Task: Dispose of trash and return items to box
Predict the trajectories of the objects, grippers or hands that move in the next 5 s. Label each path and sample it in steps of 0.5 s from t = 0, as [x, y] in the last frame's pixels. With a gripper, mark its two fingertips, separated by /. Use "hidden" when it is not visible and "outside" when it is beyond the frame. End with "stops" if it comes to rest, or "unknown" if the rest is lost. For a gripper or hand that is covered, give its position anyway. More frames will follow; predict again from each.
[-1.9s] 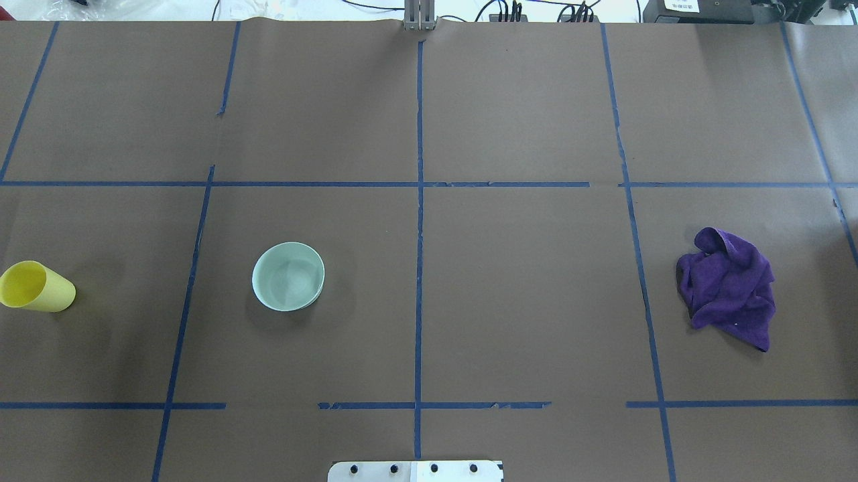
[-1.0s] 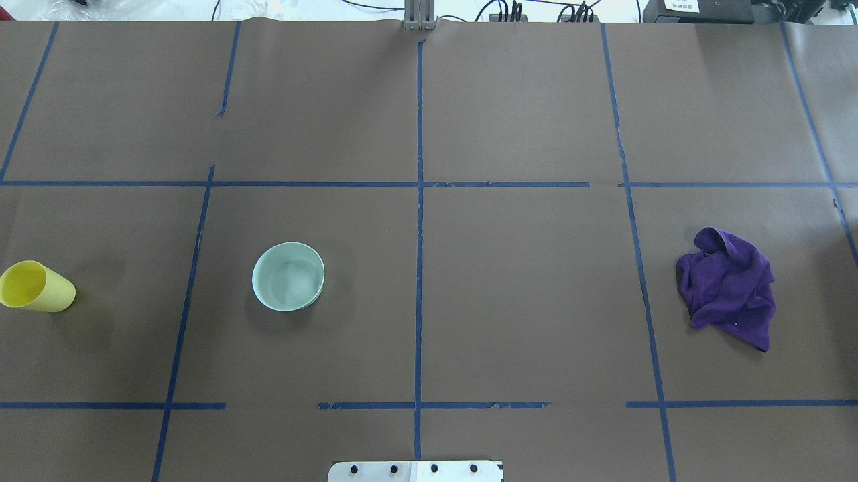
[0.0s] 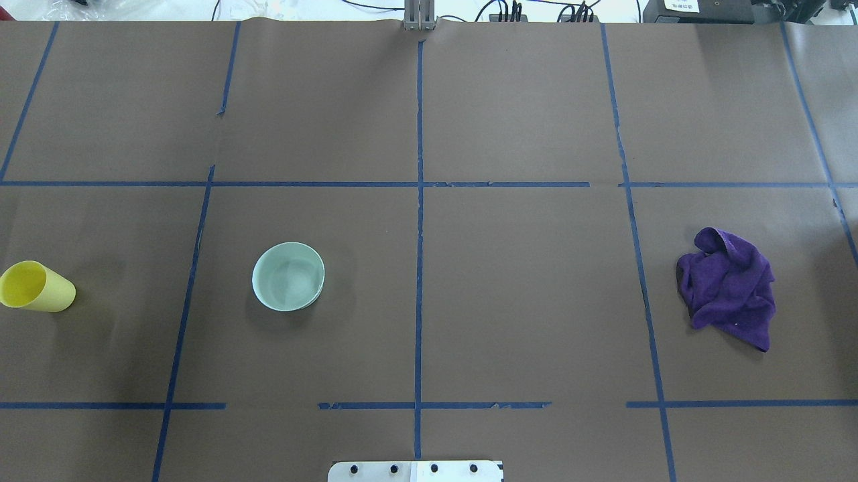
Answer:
yellow cup: [36, 287] [36, 287] [36, 287] [36, 287] [36, 287] [36, 287] [38, 277] [41, 273] [39, 268] [21, 252] [4, 233]
robot's left gripper: outside outside/[2, 263] outside/[26, 276] outside/[31, 283] outside/[30, 285] [12, 285]/[25, 285] [20, 276]/[22, 276] [22, 273]/[24, 273] [20, 268]/[22, 268] outside outside
robot's right gripper: outside outside outside outside outside outside outside outside [854, 207]/outside [762, 237]/[807, 240] [730, 263]/[774, 262]

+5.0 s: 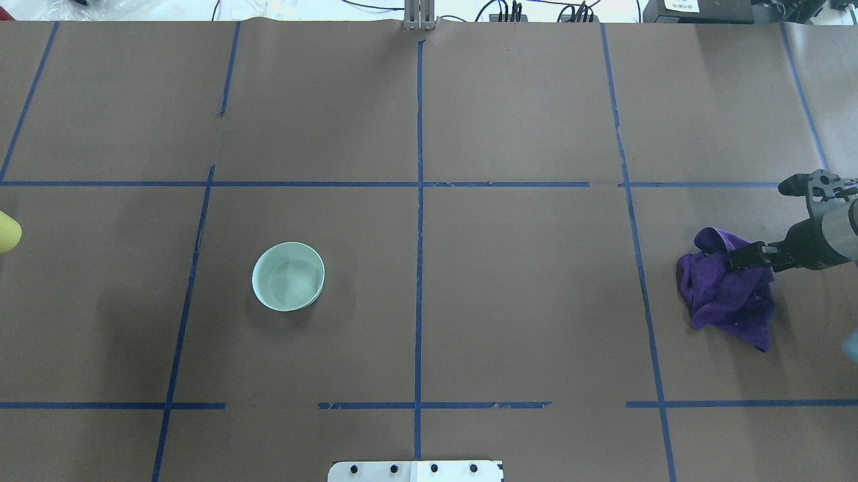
purple cloth: [728, 287] [727, 287] [723, 288] [740, 277] [760, 262] [793, 233] [829, 193] hidden hidden hidden hidden
robot's right gripper: [729, 265]/[773, 264] [723, 278]/[766, 276] [735, 283]/[750, 282] [761, 278]/[765, 278] [789, 249]/[793, 249] [818, 221]/[822, 221] outside outside outside outside outside

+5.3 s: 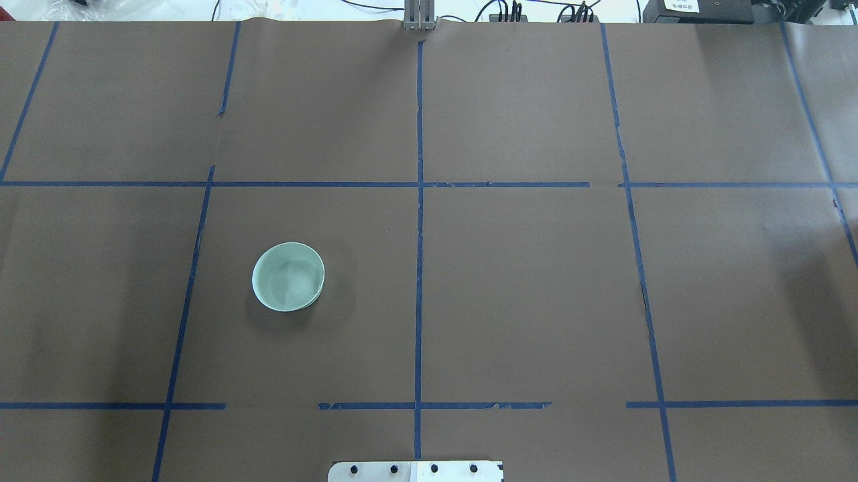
pale green bowl: [288, 277] [288, 277] [288, 277] [288, 277] [288, 277] [288, 276] [287, 268] [285, 260] [264, 236] [207, 185] [138, 163]
robot's left gripper: outside outside/[23, 195] [62, 192]/[105, 194] [139, 220]/[182, 215] [199, 254]/[245, 246] [241, 281]/[285, 273] [249, 283]/[282, 277] [264, 280]/[265, 280] [239, 238]/[240, 238] [177, 186]/[179, 185] [112, 168]/[113, 168]

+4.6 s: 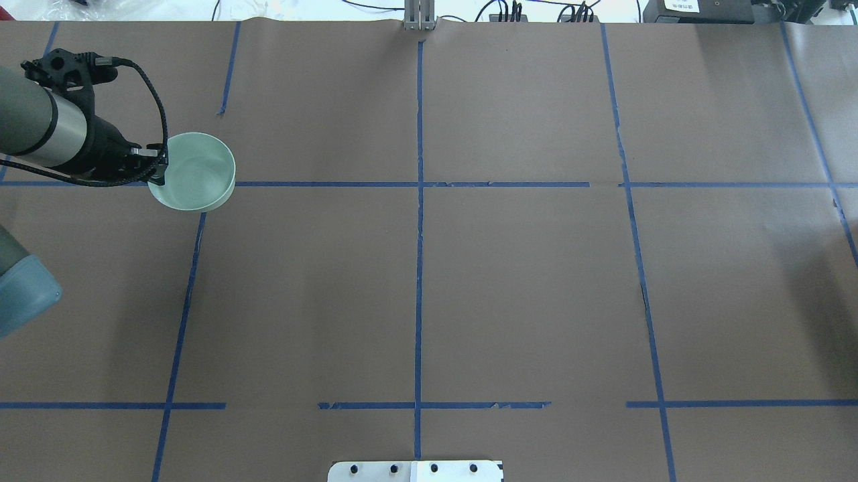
pale green bowl: [192, 171] [131, 162] hidden hidden hidden hidden hidden hidden hidden hidden hidden
robot's left gripper: [161, 179]/[162, 179] [86, 163]/[87, 163] outside outside outside outside outside outside outside outside outside

